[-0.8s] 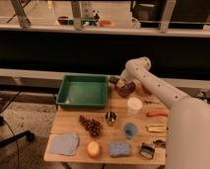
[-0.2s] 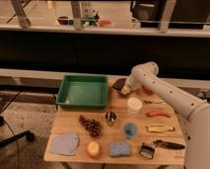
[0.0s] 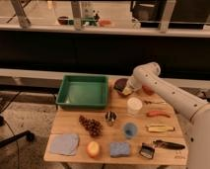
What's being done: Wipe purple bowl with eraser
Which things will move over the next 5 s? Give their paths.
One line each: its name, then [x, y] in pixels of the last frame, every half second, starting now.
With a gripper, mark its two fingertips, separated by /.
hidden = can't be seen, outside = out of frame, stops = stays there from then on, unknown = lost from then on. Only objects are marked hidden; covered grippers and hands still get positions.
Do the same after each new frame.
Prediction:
dark eraser: [121, 88] [125, 90] [125, 83] [122, 83] [119, 84] [122, 89] [127, 85] [126, 81] [121, 80] [122, 82] [126, 85]
robot's right gripper: [125, 89]/[127, 86] [131, 88]/[133, 85] [130, 84]/[131, 82] [126, 80]/[127, 78] [124, 86]/[126, 83] [127, 89]/[128, 87] [133, 87]/[135, 85] [131, 83]/[133, 81] [125, 81]/[127, 79] [124, 86]/[126, 84] [129, 89]/[130, 86]

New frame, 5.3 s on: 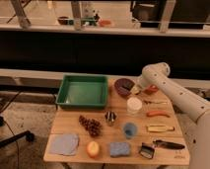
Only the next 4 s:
dark eraser: [129, 86] [126, 83] [123, 80] [123, 83] [123, 86] [123, 89] stops
robot's right gripper: [134, 89]/[135, 86] [132, 85]/[134, 82] [128, 82]/[130, 80] [127, 84]/[131, 78] [124, 88]/[134, 74] stops

